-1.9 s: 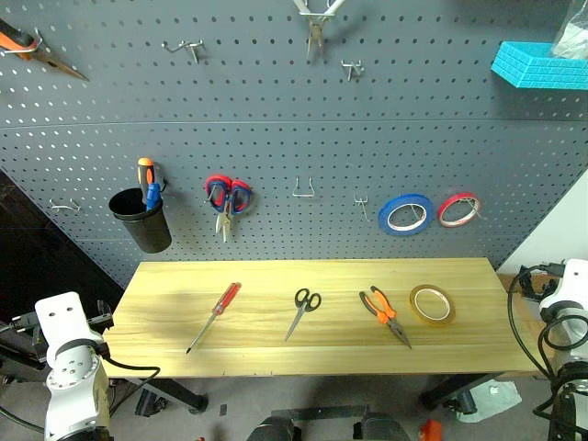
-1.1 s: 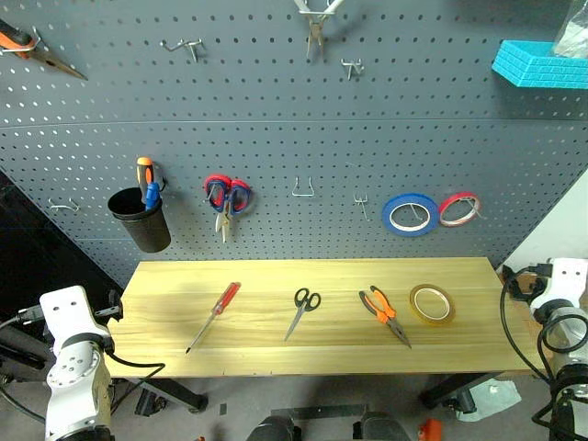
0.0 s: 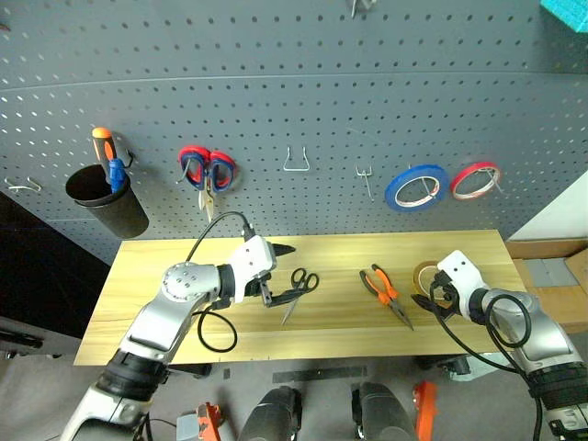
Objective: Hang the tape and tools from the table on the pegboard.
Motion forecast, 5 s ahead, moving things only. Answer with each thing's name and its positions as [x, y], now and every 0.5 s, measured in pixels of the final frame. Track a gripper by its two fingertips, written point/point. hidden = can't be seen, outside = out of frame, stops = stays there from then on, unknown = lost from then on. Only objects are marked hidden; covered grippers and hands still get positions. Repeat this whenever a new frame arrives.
yellow tape roll: [435, 282] [430, 272] [430, 271] [424, 256] [395, 201] [371, 181] [357, 182] [353, 180] [350, 179] [345, 179] [343, 179]
orange-handled pliers: [386, 295] [380, 287] [381, 286] [381, 286] [381, 286] [379, 285] [379, 285] [376, 284] [375, 284] [373, 283] [369, 279]
black-handled scissors: [300, 291] [294, 287] [294, 286] [295, 286] [294, 285] [293, 284] [292, 284] [290, 284] [290, 284] stops
red-handled screwdriver: [210, 296] hidden hidden [198, 294] [196, 294] [195, 294] [195, 294] [194, 294] [192, 295] stops
left gripper: [296, 249]/[312, 289] [323, 247]/[332, 289] [315, 253]/[323, 295] [291, 248]/[303, 288] [278, 228]/[298, 265] [272, 221]/[295, 259] [265, 229]/[286, 266] [263, 249]/[275, 290] [275, 254]/[283, 296] [277, 255]/[285, 298] [271, 256]/[281, 297]
right gripper: [411, 296]/[439, 273] [411, 291]/[435, 274] [414, 284]/[432, 275] [414, 277]/[421, 271] [379, 232]/[385, 223] [356, 213]/[361, 204] [346, 253]/[361, 228] [341, 288]/[365, 257] [355, 286]/[376, 270] [361, 288]/[380, 276] [363, 283]/[373, 276]

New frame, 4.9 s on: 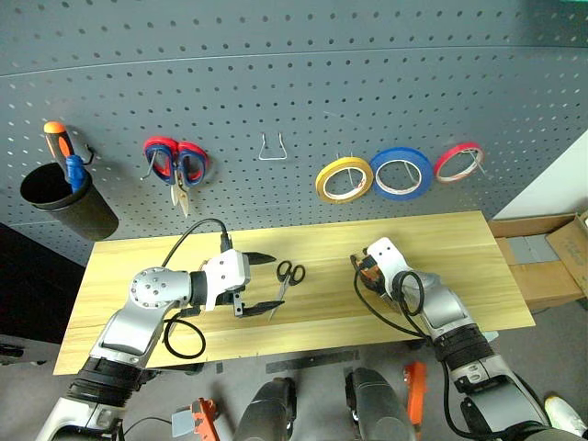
orange-handled pliers: [373, 282] [355, 269] [306, 183] [258, 93] [227, 51] [246, 90] [256, 119] [257, 132] [265, 134] [271, 129] [274, 128]
left gripper: [277, 259]/[285, 301] [247, 243]/[266, 279] [217, 233]/[247, 259] [212, 223]/[243, 247] [213, 212]/[245, 236] [218, 204]/[251, 229] [219, 201]/[252, 226] [220, 207]/[251, 230] [231, 241]/[260, 266] [252, 287]/[283, 305] [270, 286]/[298, 296]
right gripper: [366, 284]/[377, 277] [350, 277]/[359, 271] [289, 190]/[316, 180] [235, 98]/[272, 83] [198, 60]/[241, 39] [225, 102]/[260, 81] [241, 136]/[271, 114] [254, 143]/[287, 110] [322, 210]/[349, 172] [339, 306]/[347, 261] [334, 315]/[341, 267]

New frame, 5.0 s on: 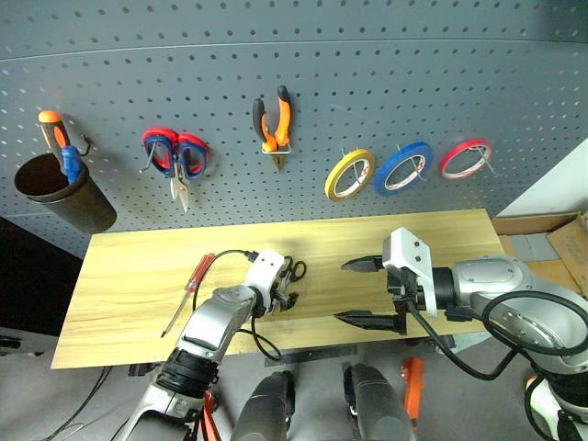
yellow tape roll: [349, 175] [348, 175] [348, 174] [350, 172] [353, 175] [357, 179] [360, 187] stops
orange-handled pliers: [274, 128] [272, 128] [271, 127] [272, 124] [278, 127] [285, 131] [293, 141] stops
black-handled scissors: [288, 281] [287, 281] [271, 277] [244, 238] [219, 206] [193, 176] [185, 175] [184, 180] [186, 184] [190, 187] [194, 188]
red-handled screwdriver: [190, 291] [189, 291] [188, 291] [188, 290] [191, 289] [195, 289] [201, 291] stops
left gripper: [270, 286]/[298, 296] [280, 289]/[288, 291] [263, 284]/[269, 287] [237, 249]/[242, 251] [212, 222]/[219, 224] [188, 196]/[197, 199] [181, 194]/[190, 197] [180, 199]/[190, 201] [182, 202]/[191, 204] [186, 205]/[195, 206] [189, 205]/[197, 207]
right gripper: [334, 315]/[341, 267] [331, 307]/[338, 259] [329, 285]/[339, 239] [327, 279]/[335, 227] [331, 275]/[336, 222] [338, 273]/[339, 219] [337, 274]/[335, 219] [337, 275]/[335, 220] [333, 269]/[333, 214] [324, 258]/[327, 203] [319, 248]/[325, 195]

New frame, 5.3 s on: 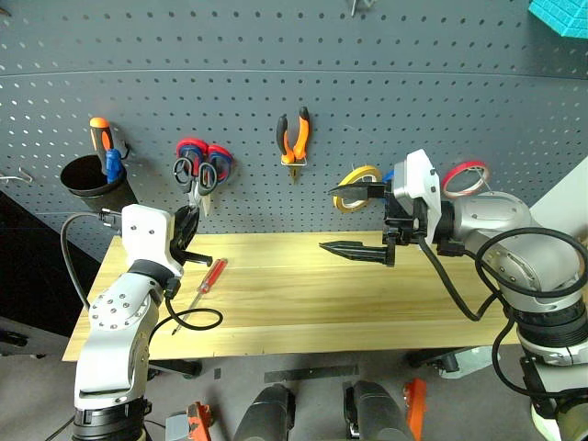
yellow tape roll: [357, 189] [357, 189] [357, 189] [358, 189] [359, 189] [354, 188] [348, 186] [344, 185] [355, 187] [363, 189] [361, 189]
orange-handled pliers: [293, 144] [293, 144] [293, 144] [293, 144] [296, 144] [288, 144] [281, 143] [275, 142] [289, 143] [300, 144] [297, 144]
black-handled scissors: [195, 186] [198, 186] [197, 184] [197, 180] [201, 177] [193, 180] [183, 180] [177, 178] [194, 177] [205, 175] [201, 176]
red-handled screwdriver: [202, 292] [202, 292] [202, 292] [202, 292] [204, 291] [199, 294] [196, 297] [188, 295] [139, 235] [66, 124] [46, 82]
left gripper: [190, 205]/[198, 207] [193, 206]/[201, 208] [182, 211]/[213, 217] [172, 226]/[220, 236] [171, 274]/[211, 281] [184, 272]/[221, 277] [194, 273]/[219, 277] [193, 272]/[203, 274] [134, 209]/[148, 209] [52, 89]/[71, 88] [28, 47]/[46, 43]
right gripper: [319, 244]/[327, 192] [320, 244]/[328, 193] [321, 247]/[329, 195] [322, 253]/[329, 201] [322, 275]/[329, 225] [299, 286]/[311, 243] [288, 289]/[300, 245] [283, 283]/[295, 235] [281, 271]/[287, 217] [286, 266]/[288, 211] [288, 262]/[291, 209]

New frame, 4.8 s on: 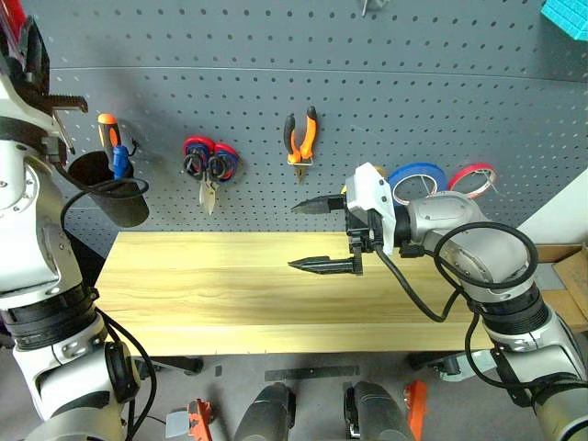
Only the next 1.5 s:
black-handled scissors: [204, 175] [197, 177] [191, 172] [191, 173]
red-handled screwdriver: [31, 64] [63, 103] [69, 124] [75, 141]
left gripper: [9, 22]/[30, 17] [48, 77]/[64, 73] [56, 96]/[74, 94] [48, 103]/[78, 102]
right gripper: [288, 263]/[291, 209] [286, 257]/[292, 205] [281, 238]/[294, 189] [282, 237]/[295, 187]

